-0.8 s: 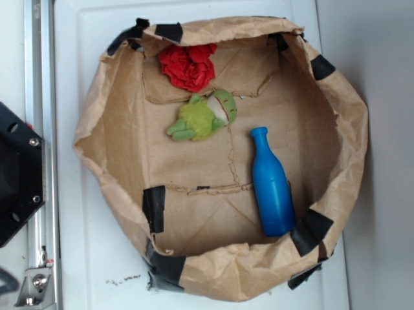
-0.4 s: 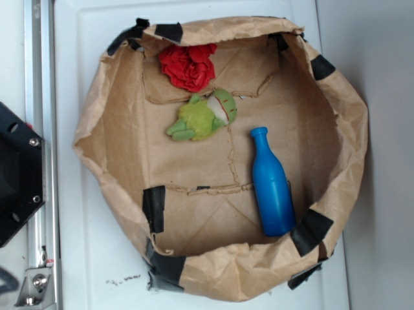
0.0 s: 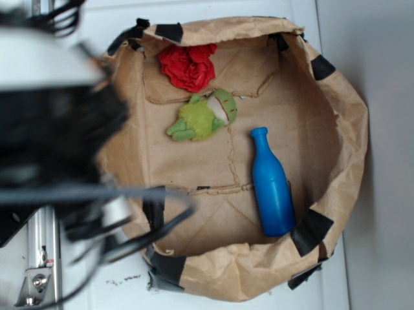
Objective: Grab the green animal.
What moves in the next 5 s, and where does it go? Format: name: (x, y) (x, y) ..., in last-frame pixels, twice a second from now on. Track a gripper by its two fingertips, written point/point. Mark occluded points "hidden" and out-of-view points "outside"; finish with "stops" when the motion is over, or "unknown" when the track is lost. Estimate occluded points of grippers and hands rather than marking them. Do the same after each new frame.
black robot gripper: (97, 194)/(61, 97) (187, 172)/(155, 89) (236, 157)/(207, 84) (225, 154)/(197, 84) (180, 157)/(152, 88) (146, 168)/(118, 99) (129, 179)/(102, 109) (144, 174)/(116, 104) (175, 164)/(146, 92) (179, 172)/(151, 101) (177, 167)/(149, 96)

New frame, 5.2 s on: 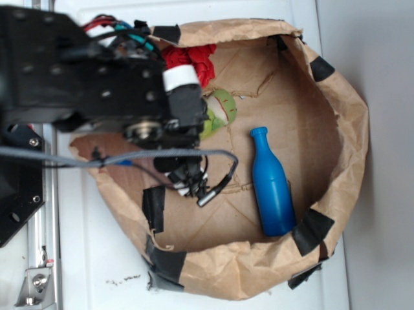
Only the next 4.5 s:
green plush frog: (202, 116) (202, 116) (202, 116) (202, 115) (201, 111) (203, 110) (215, 118) (218, 123) (192, 135) (189, 145)
blue plastic bottle: (272, 187) (272, 187) (272, 187) (273, 186) (275, 185) (268, 189) (266, 193) stops
black robot gripper: (176, 165)/(148, 94) (205, 155)/(178, 86) (223, 160)/(195, 92) (230, 149)/(203, 84) (228, 142)/(202, 80) (225, 137)/(204, 85) (229, 133)/(215, 100) (227, 133)/(217, 109) (202, 146)/(191, 119) (200, 157)/(187, 126)

